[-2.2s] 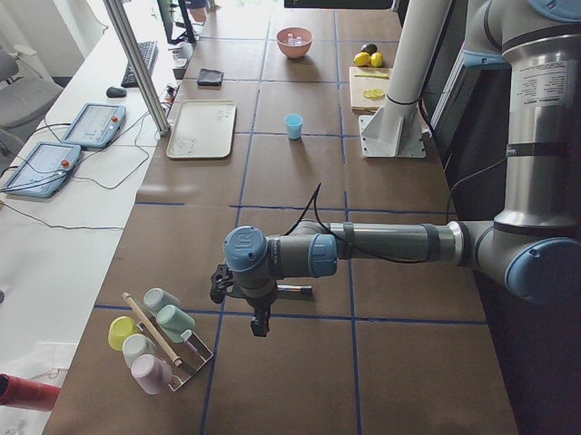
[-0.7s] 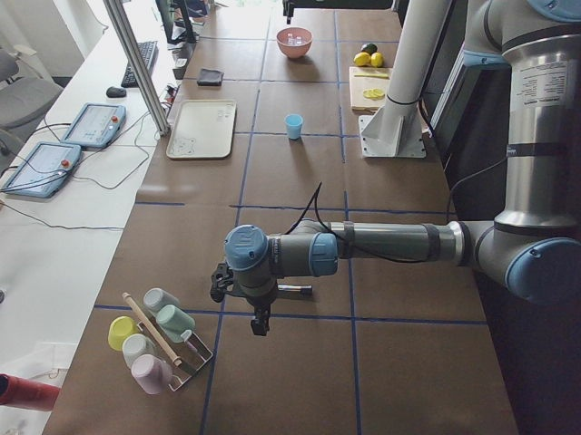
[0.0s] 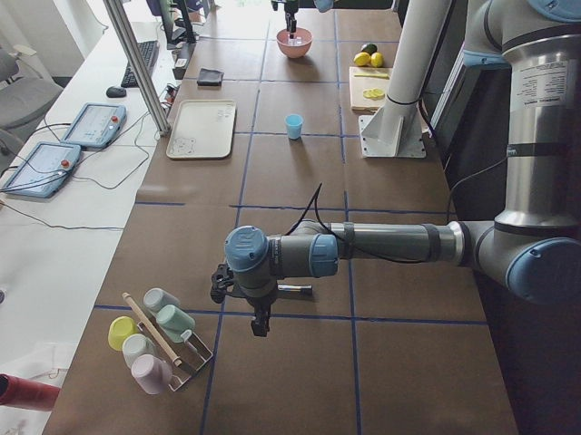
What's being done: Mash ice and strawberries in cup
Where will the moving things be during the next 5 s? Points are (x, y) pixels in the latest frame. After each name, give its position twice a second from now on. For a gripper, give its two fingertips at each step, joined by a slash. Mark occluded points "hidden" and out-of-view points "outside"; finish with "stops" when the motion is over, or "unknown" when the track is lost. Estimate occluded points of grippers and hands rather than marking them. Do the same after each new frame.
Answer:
clear ice cube: (291, 42) (291, 42) (291, 42) (291, 42) (291, 42) (292, 42) (292, 41) (287, 34) (280, 38) (284, 65) (289, 94)
robot's right gripper: (292, 42)/(288, 35) (293, 45)/(290, 41) (292, 47)/(290, 42) (291, 48)/(289, 43) (292, 48)/(290, 44) (292, 48)/(290, 44) (292, 47)/(291, 45) (288, 38)/(287, 36) (280, 39)/(279, 37) (282, 69)/(283, 66) (290, 98)/(290, 95)

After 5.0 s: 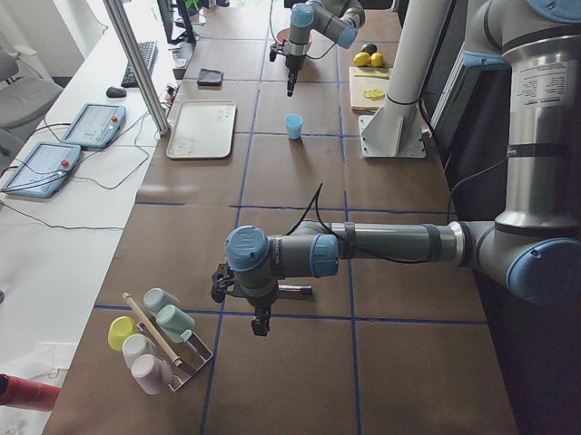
clear ice cube: (290, 95) (293, 110) (292, 118) (291, 123) hidden hidden hidden hidden hidden hidden hidden
robot's right gripper: (290, 99)/(290, 96) (293, 118)/(294, 114) (292, 124)/(293, 119) (289, 125)/(292, 113) (281, 109)/(283, 96) (287, 71)/(283, 60) (292, 43)/(287, 33) (303, 38)/(298, 29) (301, 43)/(297, 34) (300, 46)/(297, 38) (301, 48)/(298, 40)

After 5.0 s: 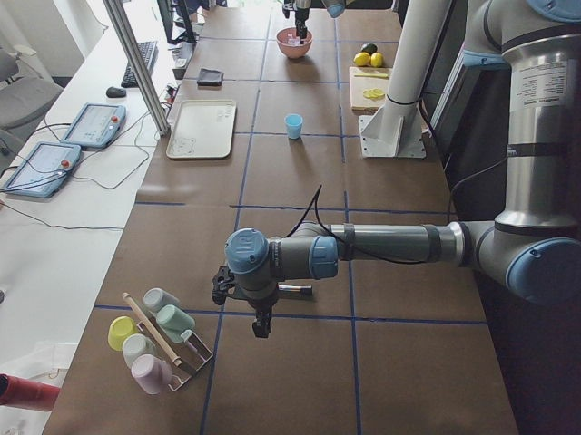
clear ice cube: (300, 42) (300, 41) (298, 38) (294, 33) (289, 29) (288, 57) (288, 91) (290, 116) hidden hidden hidden
robot's right gripper: (301, 48)/(298, 40) (301, 47)/(298, 42) (300, 46)/(299, 43) (297, 37)/(296, 35) (288, 33)/(288, 31) (288, 59)/(287, 56) (288, 93)/(288, 90) (289, 119)/(290, 115) (293, 124)/(293, 121) (293, 125)/(294, 119) (293, 126)/(295, 113)

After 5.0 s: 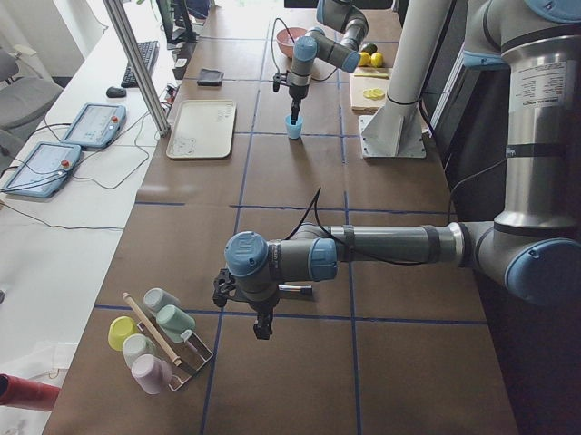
robot's right gripper: (293, 126)/(295, 113) (288, 109)/(289, 97) (284, 71)/(281, 60) (288, 37)/(282, 28) (294, 33)/(287, 24) (295, 37)/(289, 29) (294, 42)/(291, 34) stops

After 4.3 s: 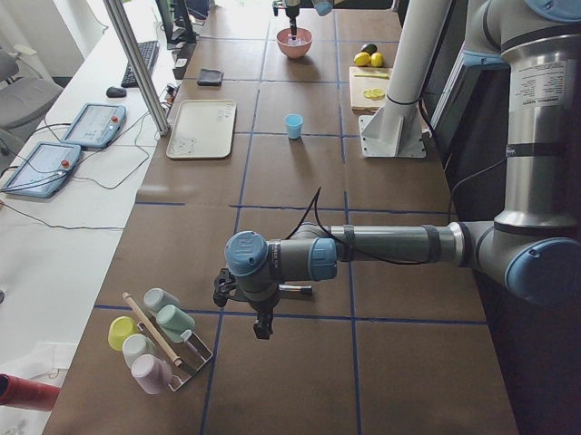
clear ice cube: (290, 36) (290, 37) (290, 39) (290, 39) (290, 38) (289, 39) (285, 41) (281, 43) (279, 51) (284, 77) (289, 103)
robot's right gripper: (294, 43)/(293, 36) (293, 43)/(292, 36) (290, 45)/(289, 38) (290, 44)/(289, 38) (291, 43)/(290, 39) (290, 42)/(289, 39) (286, 33)/(285, 31) (279, 42)/(278, 40) (281, 67)/(281, 64) (291, 95)/(291, 92) (291, 118)/(292, 114)

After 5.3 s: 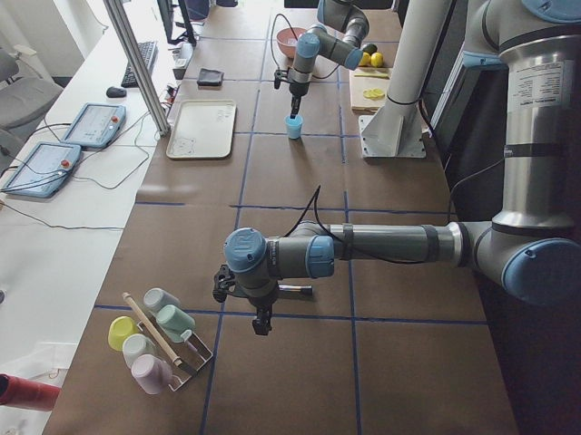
robot's left gripper: (268, 328)/(275, 296) (268, 328)/(275, 296) (268, 328)/(275, 296) (266, 326)/(274, 294) (256, 315)/(264, 284) (235, 301)/(248, 272) (224, 277)/(237, 250) (251, 251)/(261, 227) (275, 251)/(281, 229) (283, 255)/(290, 233) (287, 253)/(293, 232)
robot's right gripper: (292, 120)/(292, 116) (294, 123)/(295, 114) (285, 115)/(286, 102) (269, 79)/(267, 68) (273, 42)/(268, 34) (289, 16)/(284, 9) (302, 4)/outside stops

